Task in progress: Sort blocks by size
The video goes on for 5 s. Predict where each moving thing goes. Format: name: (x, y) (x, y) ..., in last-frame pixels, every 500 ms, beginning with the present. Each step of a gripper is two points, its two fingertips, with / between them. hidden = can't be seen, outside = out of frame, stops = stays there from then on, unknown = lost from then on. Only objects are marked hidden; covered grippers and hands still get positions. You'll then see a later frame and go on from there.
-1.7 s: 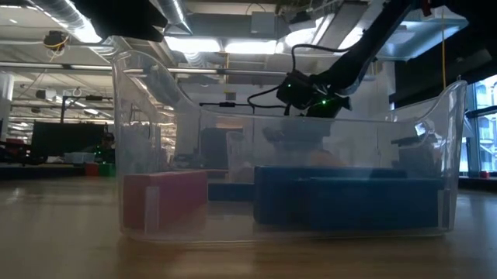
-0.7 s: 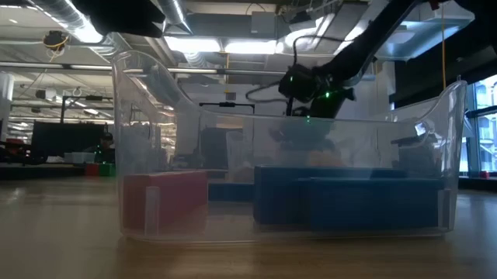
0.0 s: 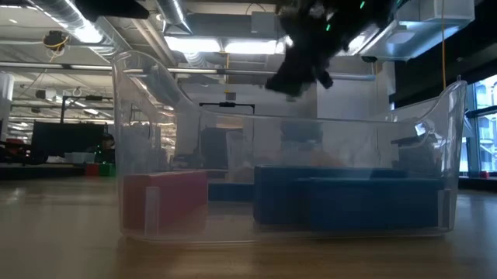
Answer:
dark green block: (286, 84) (279, 119) (273, 153) (268, 180) stops
robot's left gripper: (149, 13)/outside (148, 13)/outside (148, 13)/outside (149, 13)/outside (154, 20)/(153, 6) (161, 28)/(162, 16) (166, 36)/(170, 27) (166, 36)/(170, 26) (166, 36)/(169, 25) (166, 36)/(169, 26) (165, 39)/(167, 29)
robot's right gripper: (275, 90)/(277, 92) (282, 66)/(282, 71) (282, 95)/(279, 102) (288, 71)/(283, 92) (290, 113)/(301, 114) (298, 160)/(306, 159) (294, 172)/(298, 171) (336, 174)/(340, 173) (376, 145)/(376, 144) (379, 160)/(371, 155) (365, 182)/(351, 173)

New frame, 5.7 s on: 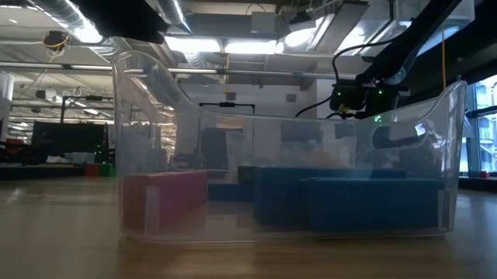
blue block: hidden hidden (329, 49) (309, 67) (274, 151) (260, 184) stops
robot's left gripper: (165, 39)/(167, 30) (165, 38)/(168, 28) (166, 35)/(169, 24) (163, 30)/(164, 17) (161, 31)/(163, 17) (159, 28)/(159, 13) stops
robot's right gripper: (367, 184)/(365, 183) (370, 168)/(370, 168) (344, 94)/(344, 99) (320, 29)/(312, 43) (326, 55)/(309, 78) outside/(463, 50) outside outside outside outside outside

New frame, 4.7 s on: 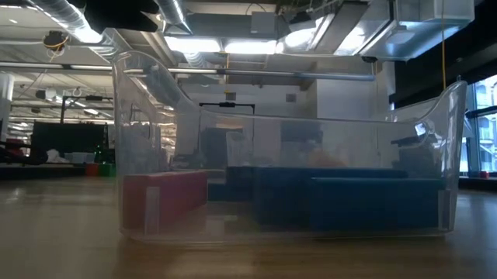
robot's left gripper: (158, 27)/(157, 12) (158, 27)/(157, 12) (158, 27)/(157, 12) (158, 27)/(157, 12) (158, 26)/(157, 12) (151, 13)/outside outside stops
robot's right gripper: outside outside outside outside outside outside outside outside outside outside outside/(152, 21)

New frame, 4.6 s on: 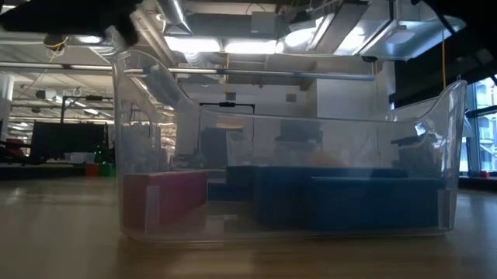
robot's right gripper: outside/(13, 29) (185, 7)/(191, 28) (357, 7)/(344, 13) outside outside outside outside outside outside outside (471, 13)/(456, 30)

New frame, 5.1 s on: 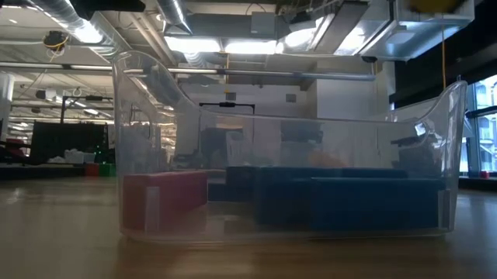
yellow block: (433, 2) (329, 98) (266, 155) stops
robot's left gripper: (145, 6)/outside (145, 5)/outside (146, 6)/outside (170, 42)/(174, 29) (197, 79)/(205, 72) (198, 86)/(208, 81) (205, 82)/(216, 79) (198, 97)/(208, 96) (197, 98)/(206, 98) stops
robot's right gripper: outside/(419, 16) (310, 56)/(304, 70) (320, 42)/(310, 70) (373, 47)/(356, 62) (397, 97)/(389, 97) (371, 100)/(376, 95) (320, 103)/(328, 99) (287, 129)/(295, 131) (276, 163)/(285, 163) (296, 175)/(304, 174) (329, 158)/(332, 156)

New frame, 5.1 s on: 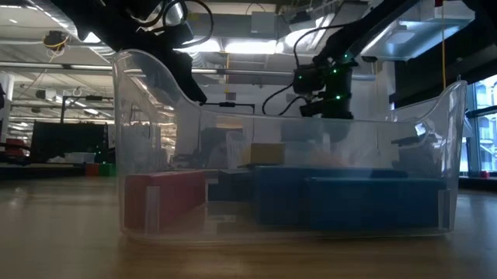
blue block: (252, 186) (252, 186) (252, 186) (252, 186) (252, 186) (252, 186) (252, 186) (238, 198) (235, 201) stops
yellow block: (263, 155) (263, 155) (263, 155) (263, 155) (263, 155) (263, 155) (263, 155) (253, 164) (237, 179) stops
dark blue block: hidden hidden hidden hidden (338, 129) (322, 78) (327, 87) (339, 147) (327, 164) stops
red block: (165, 200) (165, 200) (165, 200) (165, 200) (165, 200) (165, 200) (165, 200) (173, 201) stops
robot's left gripper: (198, 97)/(205, 99) (198, 97)/(205, 99) (203, 100)/(207, 100) (204, 99)/(208, 99) (205, 98)/(208, 97) (204, 95)/(208, 94) (204, 95)/(208, 94) (203, 96)/(208, 94) (202, 97)/(207, 95) (203, 96)/(208, 94) (205, 93)/(211, 91)
robot's right gripper: (334, 155)/(334, 154) (332, 177)/(324, 172) (336, 186)/(332, 183) (340, 179)/(338, 178) (339, 132)/(338, 131) (317, 81)/(313, 87) (337, 67)/(323, 84) (327, 60)/(309, 96) (269, 92)/(278, 100) (254, 135)/(267, 139) (248, 158)/(262, 161)

